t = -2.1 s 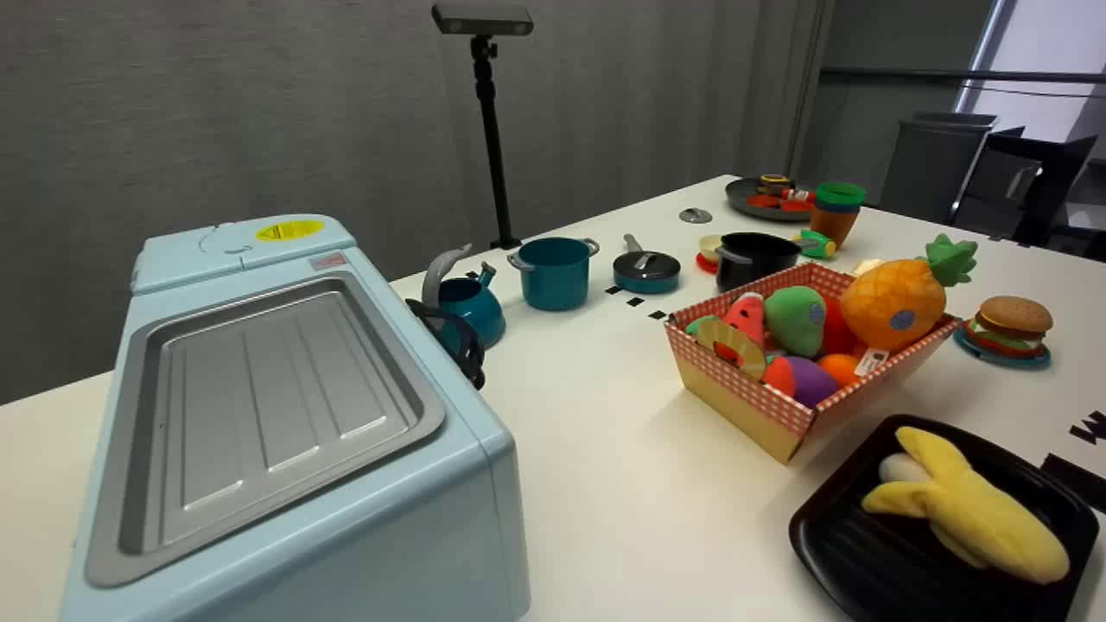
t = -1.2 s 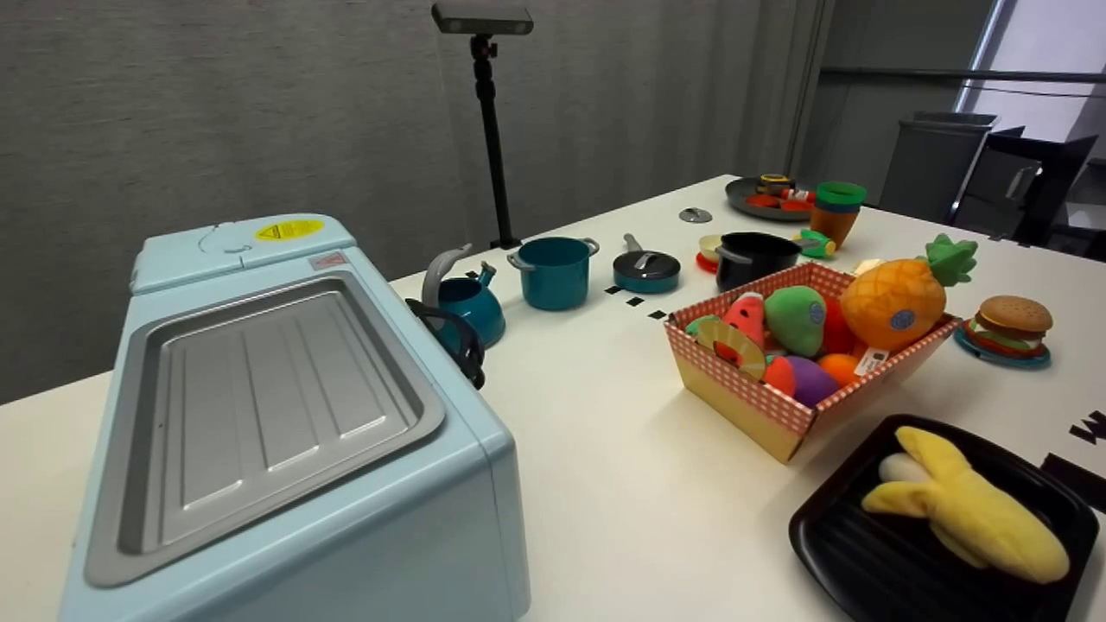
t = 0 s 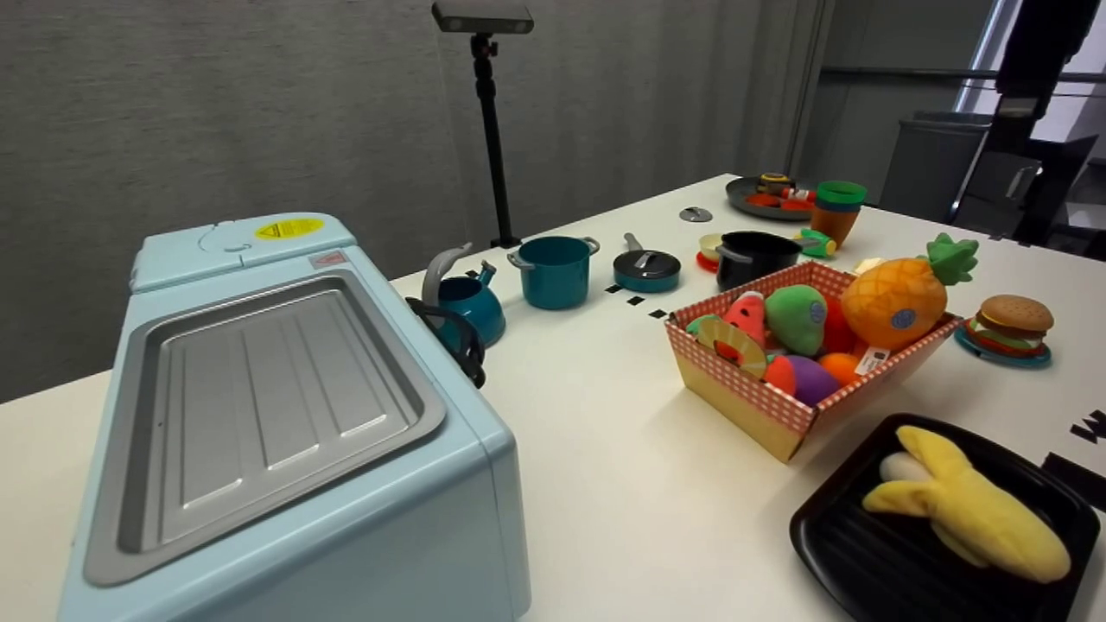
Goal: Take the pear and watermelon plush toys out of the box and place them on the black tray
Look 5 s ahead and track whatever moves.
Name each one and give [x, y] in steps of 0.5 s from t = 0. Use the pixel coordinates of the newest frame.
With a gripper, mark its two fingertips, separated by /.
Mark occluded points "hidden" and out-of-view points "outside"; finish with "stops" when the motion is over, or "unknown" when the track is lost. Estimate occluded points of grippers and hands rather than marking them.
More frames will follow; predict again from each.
green pear plush toy: [797, 321] [797, 321] [797, 321] [797, 321] [797, 321] [797, 321] [798, 322] [802, 326] [829, 291] [848, 255] [888, 330]
gripper: [1022, 117]/[1003, 149] [1024, 109]/[1005, 140] [1020, 122]/[1000, 154] [949, 172]/[924, 205] [864, 220]/[835, 251] [823, 259]/[792, 290] [812, 296]/[782, 327] [813, 323]/[798, 339] [838, 295]/[832, 302] [850, 250]/[844, 258] [902, 342]/[900, 354]

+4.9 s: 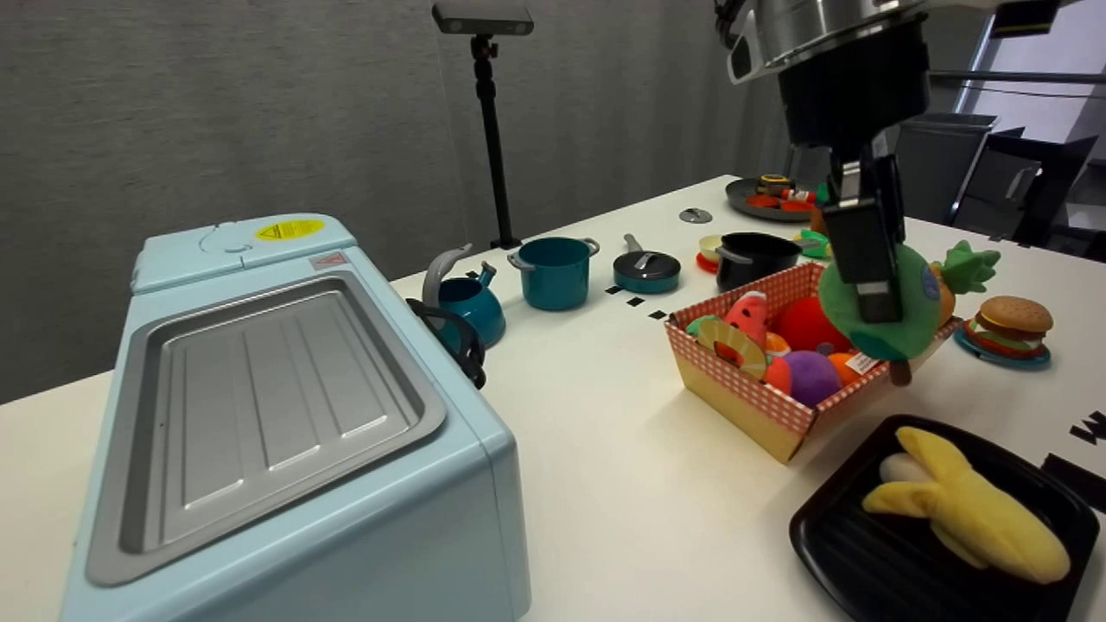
green pear plush toy: [880, 302] [912, 403] [930, 456] [884, 542] [921, 555] stops
gripper: [885, 309]/[882, 320] [914, 406]/[913, 422] [935, 447]/[932, 474] [936, 410]/[927, 476] [924, 357]/[902, 414] [864, 292]/[828, 330] [824, 300]/[786, 334] [805, 295]/[762, 320] [779, 297]/[732, 315] [758, 315]/[721, 327] [750, 324]/[739, 327]

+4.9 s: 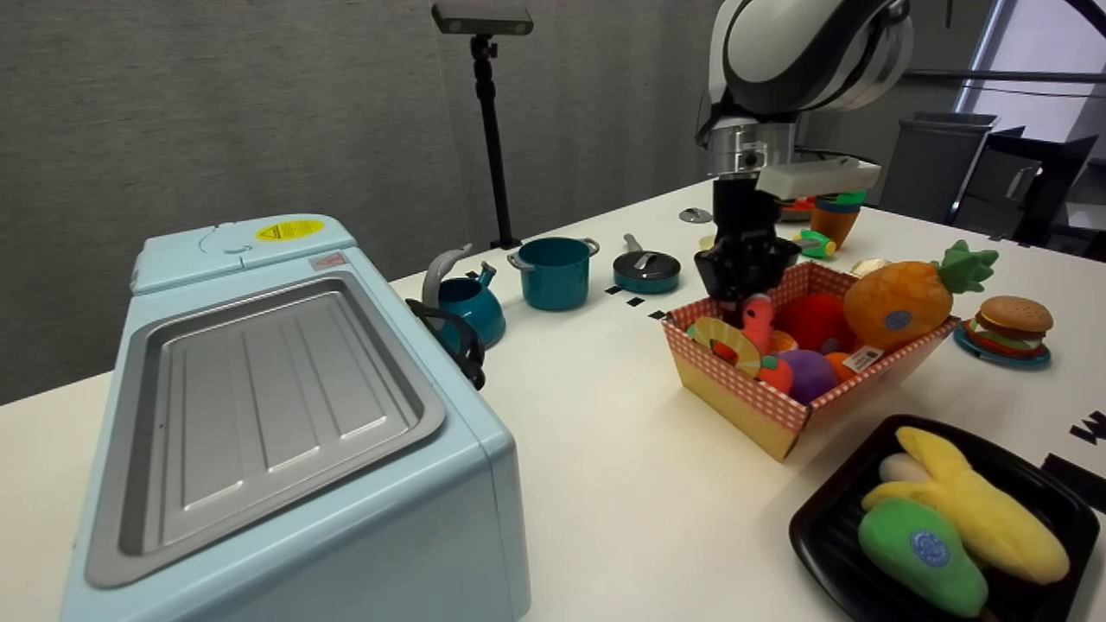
watermelon slice plush toy: [745, 330] [758, 309] [782, 292] [877, 303] [992, 363] [998, 387] [977, 407] [961, 420] stops
gripper: [752, 324]/[735, 329] [750, 312]/[744, 313] [772, 264]/[767, 265] [862, 273]/[856, 274] [965, 326]/[959, 329] [976, 349]/[970, 354] [987, 343]/[956, 368] [987, 298]/[932, 337] [972, 221]/[914, 253] [968, 153]/[910, 178] [978, 142]/[920, 167]

